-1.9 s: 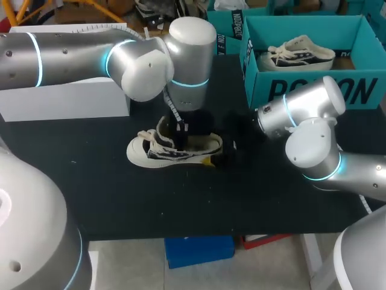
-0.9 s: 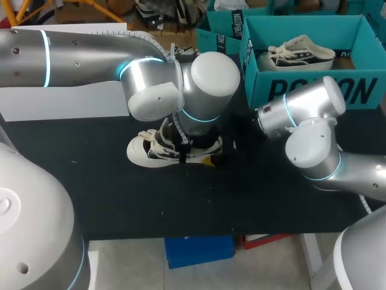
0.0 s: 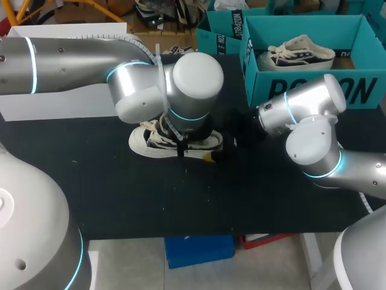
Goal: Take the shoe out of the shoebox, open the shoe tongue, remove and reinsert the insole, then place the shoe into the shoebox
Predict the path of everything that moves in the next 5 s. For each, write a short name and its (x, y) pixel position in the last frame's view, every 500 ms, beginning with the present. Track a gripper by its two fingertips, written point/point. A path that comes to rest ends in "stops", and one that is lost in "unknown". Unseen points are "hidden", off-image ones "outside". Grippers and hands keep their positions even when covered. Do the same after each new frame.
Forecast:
robot's left gripper: (175, 144)/(175, 144) (175, 146)/(175, 147) (177, 148)/(177, 148) (178, 141)/(178, 142) (179, 136)/(179, 136) (178, 138)/(178, 138) (191, 139)/(191, 148) (189, 140)/(189, 150) (185, 145)/(185, 156) (190, 140)/(190, 151) (196, 140)/(196, 151)

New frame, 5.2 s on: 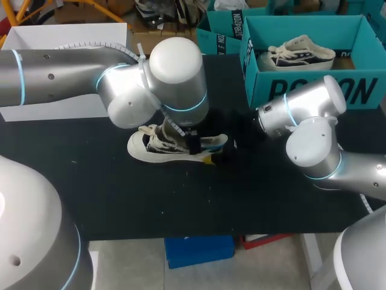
blue and white insole: (185, 144) (185, 144) (185, 142) (187, 140) (191, 135) (201, 119) (204, 114) (206, 108) (203, 97) (203, 85) (202, 82)
robot's left gripper: (199, 140)/(199, 151) (203, 138)/(204, 148) (205, 142)/(206, 145) (204, 139)/(204, 141) (205, 136)/(205, 138) (210, 116)/(210, 118) (217, 94)/(217, 96) (211, 95)/(210, 96) (204, 77)/(204, 78) (198, 65)/(197, 65) (196, 61)/(195, 62)

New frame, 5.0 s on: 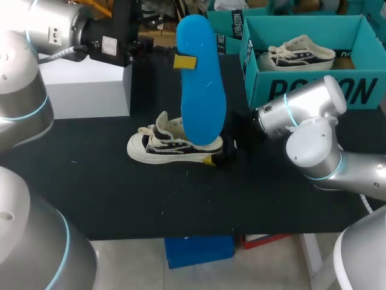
robot's right gripper: (202, 161)/(203, 141) (204, 164)/(205, 142) (213, 154)/(213, 134) (207, 150)/(209, 129) (201, 147)/(202, 126) (198, 148)/(198, 127) (197, 148)/(199, 127) (202, 147)/(203, 125) (207, 153)/(210, 130) (209, 155)/(211, 132) (208, 158)/(210, 136)

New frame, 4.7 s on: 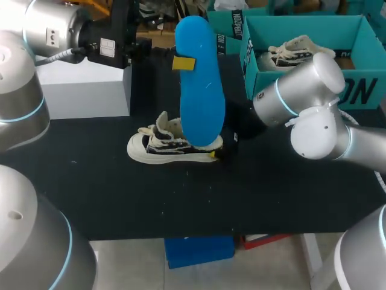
black and white canvas shoe: (175, 144) (175, 144) (175, 144) (175, 144) (175, 144) (175, 144) (175, 144) (175, 144) (175, 142) (183, 134) (193, 125)
robot's right gripper: (208, 156)/(211, 134) (207, 159)/(210, 137) (207, 161)/(209, 139) (215, 154)/(217, 133) (213, 139)/(214, 119) (197, 136)/(199, 116) (186, 139)/(187, 119) (180, 140)/(181, 125) (182, 135)/(182, 133) (182, 134)/(182, 134) (204, 117)/(204, 116)

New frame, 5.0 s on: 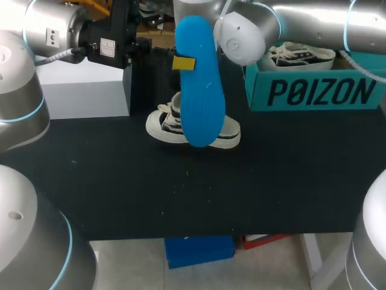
black and white canvas shoe: (193, 125) (192, 121) (191, 117) (191, 127) (191, 139) (195, 147) stops
robot's right gripper: (204, 117)/(204, 116) (214, 109)/(214, 109) (208, 113)/(209, 113) (205, 128)/(206, 128) (207, 140)/(207, 140) (203, 146)/(212, 146) (193, 141)/(222, 141) (195, 119)/(225, 123) (205, 105)/(234, 115) (206, 101)/(232, 114) (218, 91)/(236, 109)

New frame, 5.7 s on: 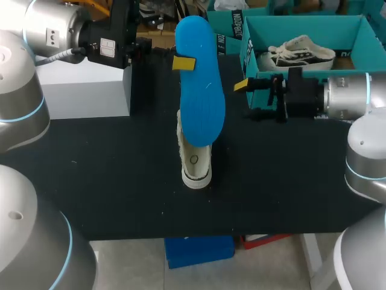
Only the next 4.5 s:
blue and white insole: (200, 83) (201, 81) (203, 87) (201, 109) (199, 132) (190, 156) (179, 176) (183, 179) (185, 159) (186, 147)
robot's left gripper: (195, 62)/(194, 63) (195, 62)/(194, 63) (204, 67)/(204, 69) (196, 117)/(196, 120) (195, 124)/(195, 127) (187, 161)/(187, 164) (176, 187)/(175, 189) (183, 191)/(183, 193) (186, 170)/(186, 172) (189, 154)/(190, 155)

